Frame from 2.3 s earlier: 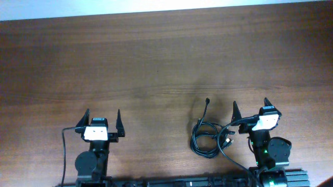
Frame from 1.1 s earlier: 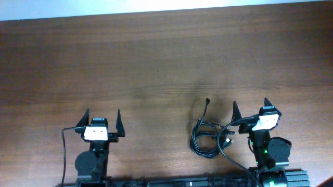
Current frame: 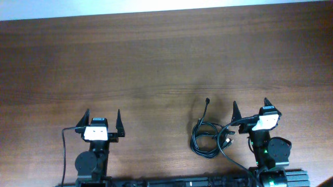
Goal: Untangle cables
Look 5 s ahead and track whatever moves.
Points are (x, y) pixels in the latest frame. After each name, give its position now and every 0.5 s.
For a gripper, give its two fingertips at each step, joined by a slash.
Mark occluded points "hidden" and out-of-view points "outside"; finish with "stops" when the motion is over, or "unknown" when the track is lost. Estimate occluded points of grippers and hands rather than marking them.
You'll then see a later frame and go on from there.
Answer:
robot's left gripper: (90, 110)/(118, 110) (90, 110)/(118, 110) (90, 111)/(118, 111) (89, 107)/(117, 108) (88, 89)/(116, 91) (94, 77)/(121, 80) (111, 76)/(135, 85) (153, 90)/(167, 110) (181, 100)/(190, 124) (187, 108)/(195, 130) (189, 118)/(196, 138)

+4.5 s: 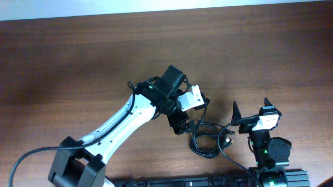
tangled black cable bundle: (209, 136) (209, 136) (209, 136) (206, 134) (197, 119) (187, 101) (185, 95) (208, 88) (197, 90) (199, 99) (203, 104)
robot's left gripper: (187, 108)/(195, 130) (189, 118)/(196, 138) (188, 119)/(196, 139) (193, 110)/(200, 132) (172, 90)/(188, 107) (166, 81)/(178, 90) (172, 83)/(172, 83) (204, 72)/(204, 72) (185, 73)/(185, 73) (196, 80)/(196, 81) (207, 88)/(207, 89)
robot's right gripper: (236, 102)/(263, 99) (236, 102)/(263, 99) (236, 102)/(263, 99) (236, 102)/(263, 99) (236, 102)/(263, 99) (236, 102)/(263, 99) (236, 102)/(263, 99) (236, 102)/(264, 99) (237, 106)/(264, 102) (234, 121)/(262, 108) (224, 123)/(247, 107)

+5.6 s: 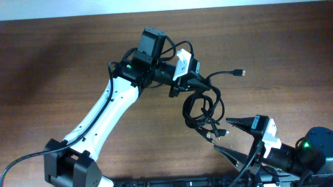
tangled black cable bundle: (206, 106) (209, 103) (216, 105) (219, 104) (221, 104) (224, 103) (224, 103) (225, 106) (227, 108) (228, 106) (229, 106)
robot's left gripper: (209, 87)/(209, 87) (215, 81)/(215, 82) (223, 84)/(223, 85) (223, 84)/(223, 84) (224, 82)/(224, 83) (231, 81)/(231, 81) (231, 82)/(231, 83) (232, 84)/(232, 85) (237, 91)/(237, 91) (237, 89)/(237, 89) (237, 88)/(237, 88)
robot's right gripper: (216, 145)/(226, 121) (214, 152)/(223, 125) (214, 154)/(223, 125) (218, 139)/(219, 136) (213, 159)/(222, 124) (214, 154)/(223, 124) (219, 138)/(225, 124) (220, 135)/(225, 123) (220, 134)/(226, 122) (222, 129)/(227, 120) (228, 119)/(228, 119)

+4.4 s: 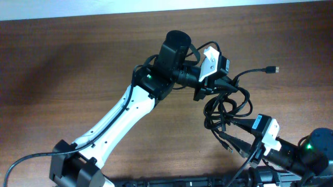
tangled black cable bundle: (228, 106) (229, 106) (231, 103) (232, 105) (231, 98) (230, 89) (232, 94) (233, 104) (219, 82) (225, 72) (232, 71)
robot's left gripper: (237, 89)/(237, 89) (237, 88)/(237, 89) (234, 84)/(234, 84) (234, 83)/(234, 83) (234, 80)/(234, 80) (220, 64)/(221, 64) (227, 73)/(227, 73) (228, 82)/(228, 82) (209, 63)/(209, 64) (209, 57)/(210, 57) (210, 56)/(211, 56)
robot's right gripper: (221, 131)/(227, 119) (227, 120)/(227, 120) (247, 104)/(247, 104) (262, 106)/(262, 106) (268, 107)/(272, 108) (247, 110)/(266, 110) (256, 107)/(276, 109) (288, 105)/(312, 114) (264, 110)/(287, 114) (241, 111)/(260, 110) (241, 105)/(256, 110)

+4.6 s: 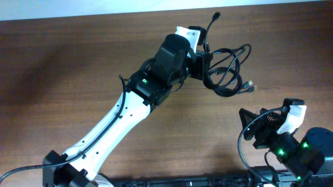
tangled black cable bundle: (227, 70) (234, 72) (240, 74) (246, 77) (250, 81) (253, 84) (254, 87) (251, 87) (248, 87) (243, 84) (233, 76)
robot's left gripper: (210, 56)/(211, 56) (211, 57)/(211, 57) (218, 65)/(218, 65) (225, 71)/(226, 71) (215, 75)/(236, 64) (215, 70)/(231, 79) (228, 83)/(232, 104) (226, 78)/(232, 101) (237, 91)/(237, 95) (236, 93)/(237, 94) (221, 76)/(222, 77)
robot's right gripper: (241, 110)/(259, 110) (240, 102)/(255, 106) (240, 93)/(257, 93) (239, 91)/(248, 90) (243, 90)/(244, 90) (247, 89)/(248, 88) (249, 88)/(249, 88) (243, 86)/(243, 86) (240, 87)/(240, 87) (241, 89)/(241, 89) (241, 92)/(241, 92)

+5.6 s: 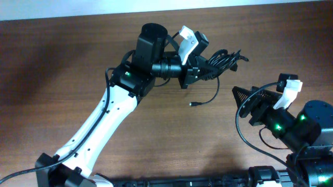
tangled black cable bundle: (221, 66) (232, 73) (238, 77) (239, 77) (238, 72) (233, 72) (236, 71) (236, 70) (226, 68) (220, 61) (219, 57)
robot's left gripper: (216, 68)/(216, 69) (227, 72)/(227, 73) (233, 80)/(233, 81) (233, 80)/(233, 81) (234, 78)/(234, 79) (233, 76)/(234, 84) (233, 76)/(233, 79) (236, 87)/(235, 90) (215, 70)/(214, 73) (211, 74)/(211, 76) (212, 76)/(211, 79)
robot's right gripper: (235, 89)/(250, 89) (234, 82)/(247, 81) (239, 80)/(246, 80) (238, 76)/(242, 77) (237, 75)/(241, 75) (236, 74)/(241, 75) (236, 75)/(240, 75) (233, 77)/(237, 79) (230, 78)/(240, 78) (235, 81)/(244, 79) (242, 75)/(251, 76)

